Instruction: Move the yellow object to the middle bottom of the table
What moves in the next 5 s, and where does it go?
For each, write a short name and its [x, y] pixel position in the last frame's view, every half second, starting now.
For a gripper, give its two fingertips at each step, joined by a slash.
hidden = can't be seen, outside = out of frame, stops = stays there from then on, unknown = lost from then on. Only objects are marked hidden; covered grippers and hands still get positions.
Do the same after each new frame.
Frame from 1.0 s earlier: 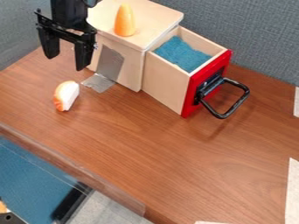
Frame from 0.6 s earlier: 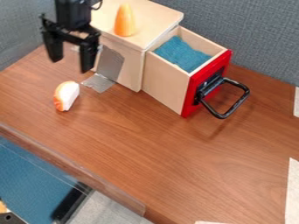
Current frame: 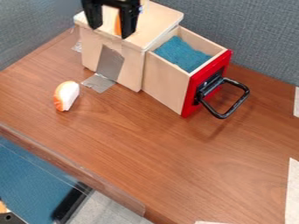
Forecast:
yellow-orange cone-shaped toy: [125, 21] [125, 21] [125, 21] [131, 22] [141, 23] [143, 23] [143, 23] [143, 23] [143, 23] [144, 23] [146, 24]
black robot gripper: [96, 28]/[125, 37] outside [111, 16]/[138, 27] [116, 25]/[138, 34] [126, 39]/[136, 45] [114, 45]/[119, 48] [113, 35]/[123, 38] [114, 21]/[131, 25] [115, 6]/[140, 12] [119, 6]/[146, 13] [126, 15]/[150, 22]

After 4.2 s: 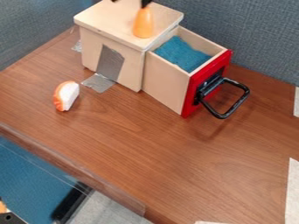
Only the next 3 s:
yellow-orange cone-shaped toy: [143, 23] [145, 24] [147, 25] [149, 26] [124, 49] [101, 91] [86, 125]
black robot gripper: [115, 0]/[143, 7] [122, 10]/[148, 17] [129, 19]/[152, 26] [136, 28]/[157, 36] [112, 53]/[132, 62] [89, 91]/[108, 104] [75, 123]/[92, 139]

